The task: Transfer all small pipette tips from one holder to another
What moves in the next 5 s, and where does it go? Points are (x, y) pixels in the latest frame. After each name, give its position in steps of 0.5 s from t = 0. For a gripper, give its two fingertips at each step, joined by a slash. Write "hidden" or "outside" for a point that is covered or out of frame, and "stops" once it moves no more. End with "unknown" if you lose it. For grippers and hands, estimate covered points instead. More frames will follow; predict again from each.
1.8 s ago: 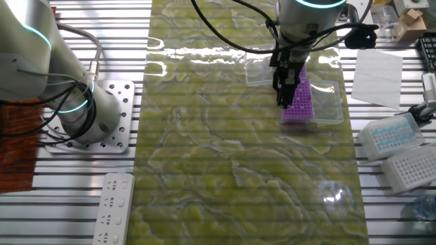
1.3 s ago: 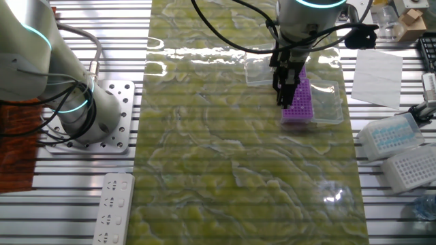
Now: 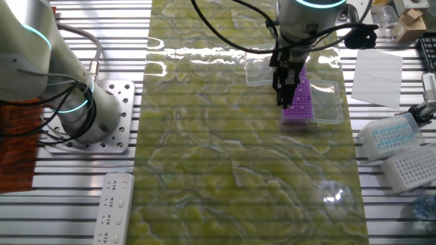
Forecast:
gripper: (277, 69)/(280, 104) (276, 69)/(280, 104) (276, 76)/(280, 100) (281, 92)/(281, 93) (294, 98)/(294, 98) (297, 103)/(297, 103) (294, 107)/(294, 107) (292, 104)/(294, 111) (292, 105)/(294, 111) stops

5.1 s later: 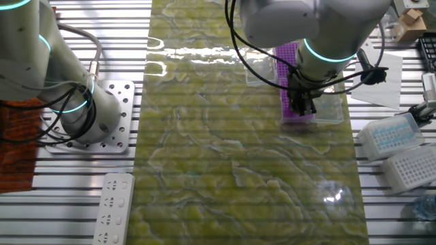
small clear pipette tip: (292, 109) (293, 105) (298, 83) (300, 76) (301, 75) (302, 75) (296, 71) (292, 70) (289, 70) (286, 71) (283, 71)
gripper: (292, 108)/(292, 109) (296, 101)/(296, 102) (300, 82)/(300, 83) (303, 74)/(304, 74) (304, 74)/(304, 75) (304, 74)/(304, 75) (298, 69)/(298, 70) (294, 67)/(294, 68) (291, 70)/(291, 71) (289, 70)/(289, 71) (286, 71)/(287, 71)

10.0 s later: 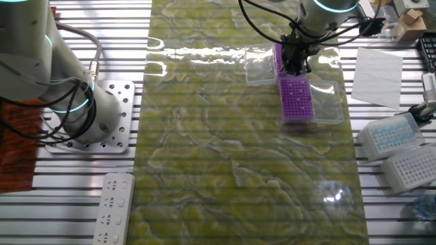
small clear pipette tip: (289, 85) (289, 85) (289, 85) (289, 85) (289, 85) (289, 85) (289, 85) (288, 85) (287, 79) (285, 69) (283, 62)
gripper: (284, 72)/(284, 73) (283, 72)/(284, 76) (284, 79)/(288, 84) (286, 81)/(290, 87) (287, 82)/(291, 88) (287, 83)/(291, 88) (287, 83)/(291, 88) (289, 85)/(289, 86) (290, 79)/(291, 80) (288, 67)/(288, 68) (284, 59)/(285, 60)

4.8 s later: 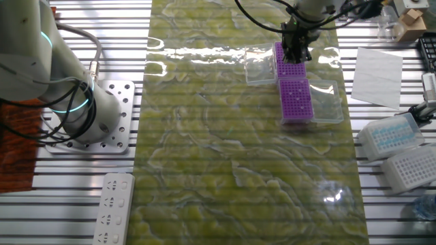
gripper: (286, 61)/(286, 62) (285, 60)/(285, 61) (285, 60)/(285, 61) (285, 60)/(285, 61) (284, 61)/(284, 61) (283, 61)/(284, 62) (283, 62)/(283, 62) (282, 60)/(287, 68) (287, 77)/(293, 83) (289, 88)/(294, 93) (288, 91)/(293, 95)

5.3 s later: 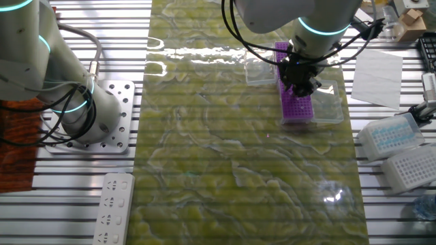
purple tip holder with clear lid: (309, 101) (309, 101) (309, 101) (309, 101) (309, 101) (307, 93) (305, 91) (305, 93) (305, 95) (306, 98) (307, 101)
gripper: (288, 91)/(293, 96) (288, 91)/(293, 96) (288, 91)/(293, 96) (288, 91)/(293, 96) (288, 91)/(293, 96) (293, 80)/(294, 81) (295, 77)/(296, 77) (292, 82)/(292, 83) (292, 88)/(293, 89) (292, 89)/(293, 90) (291, 92)/(292, 93)

